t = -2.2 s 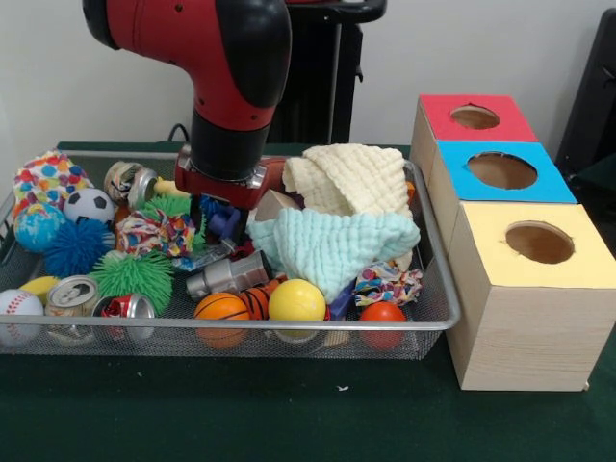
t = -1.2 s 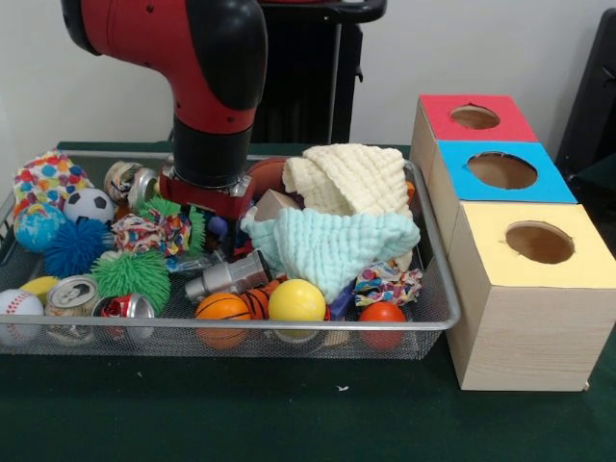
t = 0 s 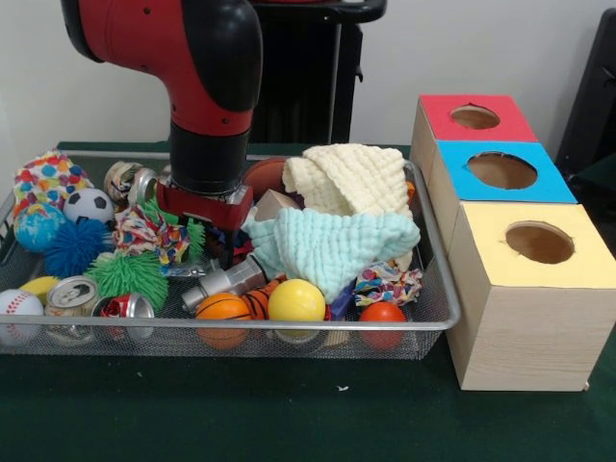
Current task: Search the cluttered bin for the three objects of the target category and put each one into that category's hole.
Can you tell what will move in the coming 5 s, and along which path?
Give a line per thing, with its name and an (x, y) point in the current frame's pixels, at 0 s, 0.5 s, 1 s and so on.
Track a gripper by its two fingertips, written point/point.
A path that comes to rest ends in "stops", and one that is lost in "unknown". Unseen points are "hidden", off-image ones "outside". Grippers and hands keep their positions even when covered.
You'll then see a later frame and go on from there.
crushed clear plastic bottle with blue label: (187, 266) (186, 267) (183, 269) (177, 273) (173, 275) (172, 275) (169, 273) (163, 265) (159, 263) (158, 263) (158, 258)
crumpled polka-dot paper: (150, 235) (150, 235) (147, 237) (144, 239) (145, 243) (144, 242) (139, 239) (124, 233) (117, 234) stops
silver plastic toy: (225, 282) (225, 282) (223, 282) (220, 282) (217, 281) (216, 280) (214, 278) (208, 274) stops
gripper: (213, 269)/(181, 261) (213, 270)/(181, 262) (208, 273)/(176, 264) (200, 277)/(168, 268) (188, 278)/(173, 274) (188, 278)/(173, 274) (187, 275)/(171, 271) (173, 259)/(173, 259) (169, 256)/(169, 256) stops

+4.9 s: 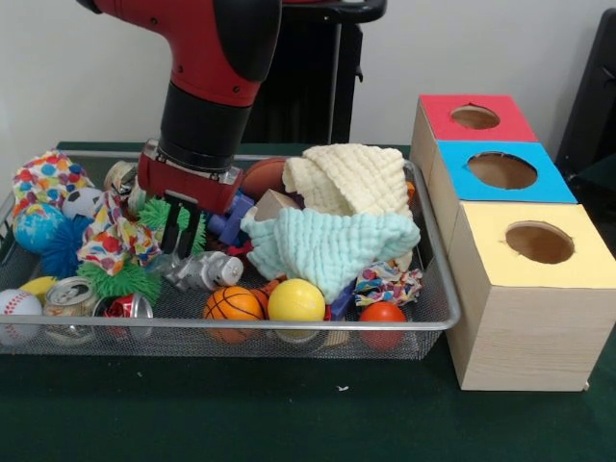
crushed clear plastic bottle with blue label: (158, 261) (160, 246) (166, 238) (176, 224) (188, 208) (187, 175) (181, 129) (204, 103) (262, 103) (353, 108) (439, 111)
crumpled polka-dot paper: (117, 235) (115, 235) (107, 245) (135, 276) (151, 282) stops
silver plastic toy: (204, 271) (211, 279) (218, 274) stops
small orange basketball: (233, 315) (227, 316) (180, 293) (190, 295) (195, 295) stops
gripper: (167, 253)/(167, 253) (168, 237)/(168, 237) (171, 228)/(171, 228) (185, 223)/(185, 223) (192, 208)/(192, 208) (189, 171)/(189, 171) (179, 125)/(179, 125) (199, 89)/(199, 89) (253, 84)/(253, 84) (359, 86)/(359, 86) (465, 86)/(465, 86)

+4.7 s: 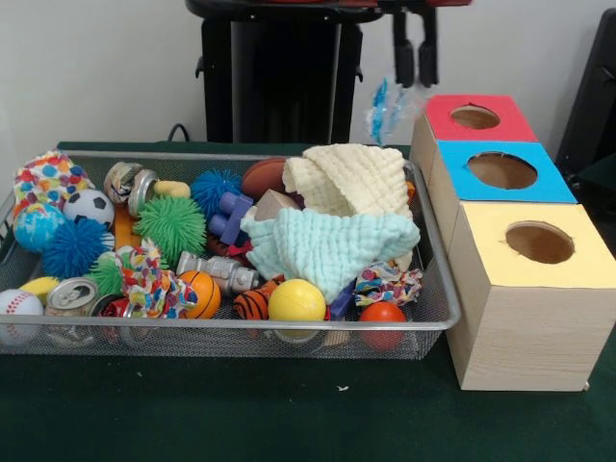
crushed clear plastic bottle with blue label: (396, 110) (468, 112) (490, 127) (475, 151) (468, 167) (475, 160) (483, 154) (494, 151) (506, 146) (508, 138) (491, 133)
gripper: (398, 85)/(398, 85) (495, 85)/(495, 85) (513, 98)/(513, 98) (492, 129)/(492, 129) (482, 150)/(482, 150) (490, 144)/(490, 144) (499, 134)/(499, 134) (509, 130)/(509, 130) (522, 126)/(522, 126) (526, 114)/(526, 114) (502, 112)/(502, 112)

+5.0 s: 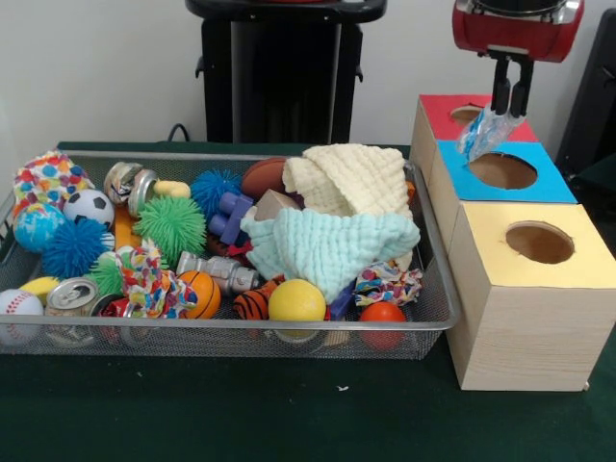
crushed clear plastic bottle with blue label: (489, 133) (470, 141) (474, 146) (480, 148) (484, 148) (489, 149) (498, 149) (505, 147) hidden hidden hidden
gripper: (496, 113)/(496, 113) (478, 123)/(478, 123) (479, 130)/(479, 130) (489, 130)/(489, 130) (492, 130)/(492, 130) (496, 130)/(496, 130) (508, 129)/(508, 129) (514, 128)/(514, 128) (531, 133)/(496, 126) (529, 138)/(491, 130) (506, 106)/(467, 97)

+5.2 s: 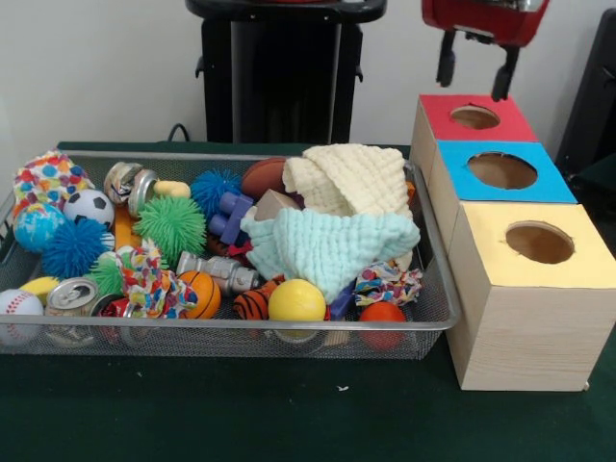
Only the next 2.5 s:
gripper: (481, 95)/(441, 85) (392, 94)/(350, 80) (315, 112)/(314, 112) (237, 220)/(237, 220) (163, 252)/(163, 252) (106, 247)/(106, 247)

